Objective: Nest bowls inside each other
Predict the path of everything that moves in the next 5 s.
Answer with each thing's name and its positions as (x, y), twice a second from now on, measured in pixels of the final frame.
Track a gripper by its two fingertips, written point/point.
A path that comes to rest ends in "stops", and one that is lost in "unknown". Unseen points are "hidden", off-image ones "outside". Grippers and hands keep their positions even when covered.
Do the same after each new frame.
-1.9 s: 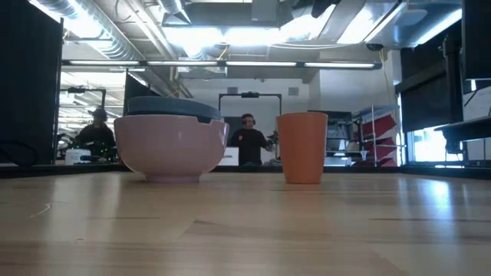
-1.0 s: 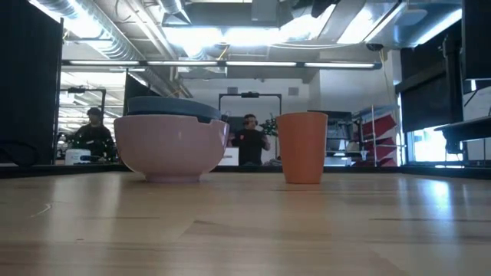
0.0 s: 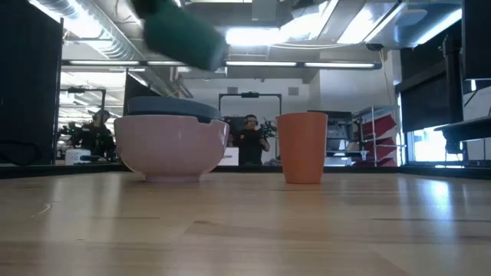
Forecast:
green cup: (184, 37) (270, 44) (276, 79) (277, 80) (279, 87) (279, 90) (278, 91) (275, 92) (296, 121) (297, 123) (298, 126)
robot's left gripper: (160, 16)/(160, 16) (248, 35)/(248, 35) (254, 63)/(254, 63) (255, 62)/(255, 62) (255, 72)/(255, 72) (254, 76)/(254, 76) (252, 77)/(252, 77) (249, 78)/(249, 77) (251, 79)/(249, 76) (261, 57)/(260, 55) outside
robot's right gripper: outside (429, 14)/(426, 21) (452, 34)/(447, 40) (450, 34)/(445, 40) (450, 34)/(445, 40) (450, 34)/(445, 40) (450, 34)/(445, 41) (450, 34)/(445, 40) (448, 34)/(443, 40) (440, 26)/(436, 32) outside

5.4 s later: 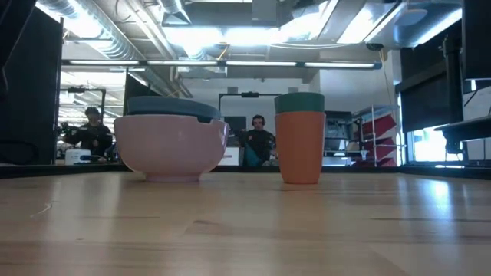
robot's left gripper: outside outside outside outside outside outside (121, 37)/(121, 37) (121, 40)/(121, 40) (121, 41)/(121, 41) (121, 49)/(121, 49) (121, 54)/(121, 54)
robot's right gripper: outside outside outside outside outside (356, 17)/(356, 17) (358, 33)/(358, 33) (366, 26)/(366, 26) (386, 4)/(386, 4) outside outside

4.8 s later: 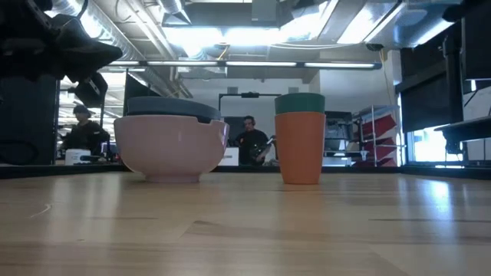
robot's right gripper: outside outside (403, 56)/(403, 56) (397, 68)/(397, 68) (388, 72)/(388, 72) stops

